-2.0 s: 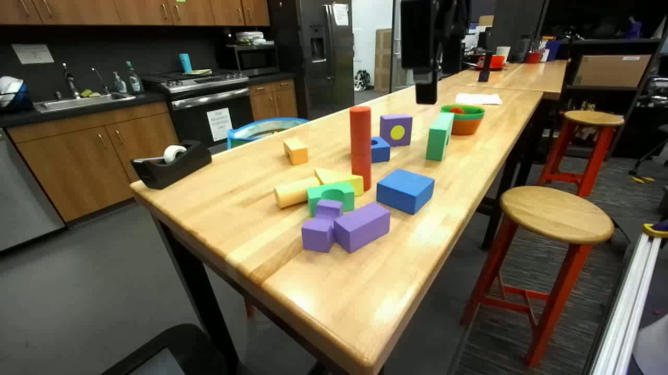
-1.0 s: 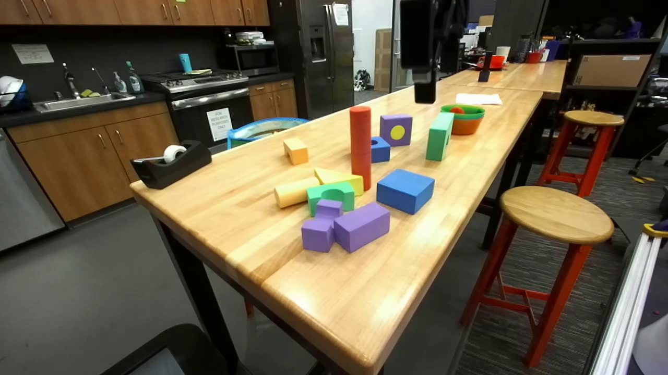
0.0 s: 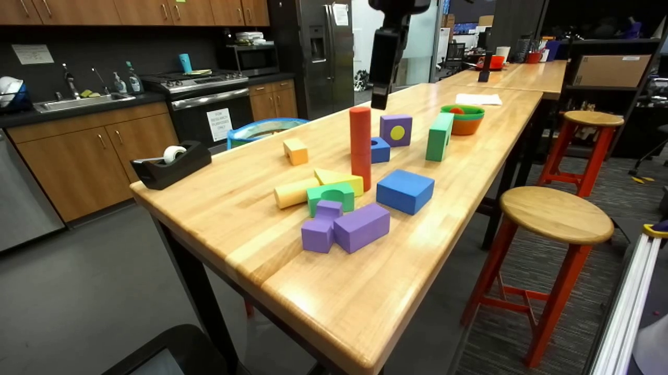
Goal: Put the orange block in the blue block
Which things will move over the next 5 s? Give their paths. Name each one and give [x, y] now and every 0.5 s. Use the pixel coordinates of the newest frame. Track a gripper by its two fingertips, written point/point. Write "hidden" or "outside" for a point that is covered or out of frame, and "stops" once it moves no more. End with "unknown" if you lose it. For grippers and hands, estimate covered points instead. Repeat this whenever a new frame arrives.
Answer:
orange cylinder block: [360, 148] [360, 148] [360, 148] [360, 148] [360, 148] [360, 148] [360, 148] [363, 140] [371, 120] [384, 96] [393, 76]
gripper: [387, 84]/[378, 108] [385, 95]/[382, 115] [378, 104]/[376, 123] [370, 107]/[368, 125] [365, 113]/[363, 132] [360, 115]/[358, 133] [358, 122]/[356, 134] [361, 124]/[360, 132] [370, 81]/[365, 89] [394, 48]/[382, 54] [402, 54]/[388, 58]

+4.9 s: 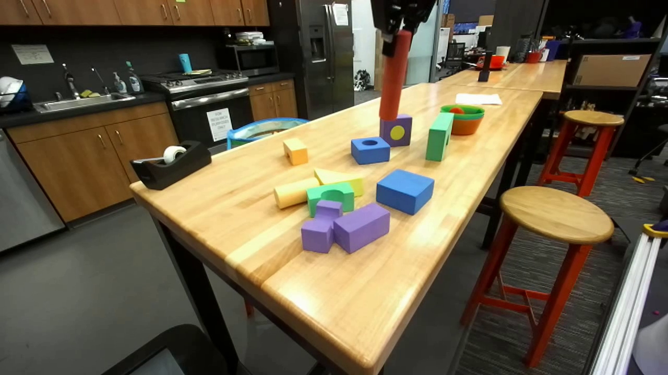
orange cylinder block: [395, 75] [387, 81] [378, 66] [384, 67] [389, 69] [389, 83] [388, 96] [382, 102] stops
gripper: [402, 52]/[388, 57] [394, 60]/[379, 64] [387, 44]/[370, 47] [394, 35]/[377, 37] [399, 48]/[383, 49] [399, 61]/[384, 62] [397, 79]/[382, 79] [392, 86]/[377, 86] stops

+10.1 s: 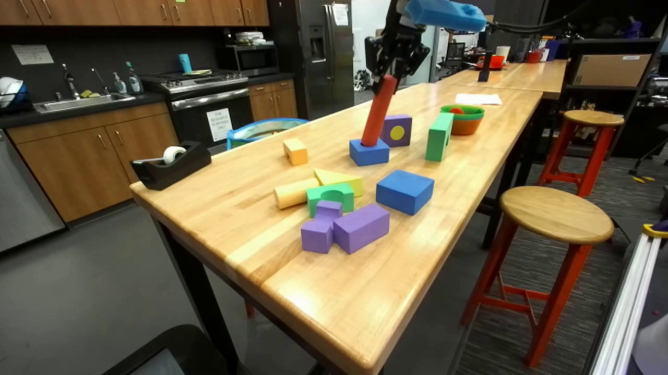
orange cylinder block: [379, 111] [383, 116] [405, 123] [419, 126] stops
blue block with round hole: [368, 152] [375, 154] [397, 160] [412, 167] stops
gripper: [389, 94]/[375, 94] [389, 100]/[375, 103] [421, 107]/[407, 113] [428, 107]/[415, 115] [429, 111]/[415, 118] [438, 117]/[415, 128] [444, 112]/[412, 129] [444, 78]/[409, 95] [449, 38]/[416, 69] [460, 21]/[431, 66] [460, 17]/[431, 63]

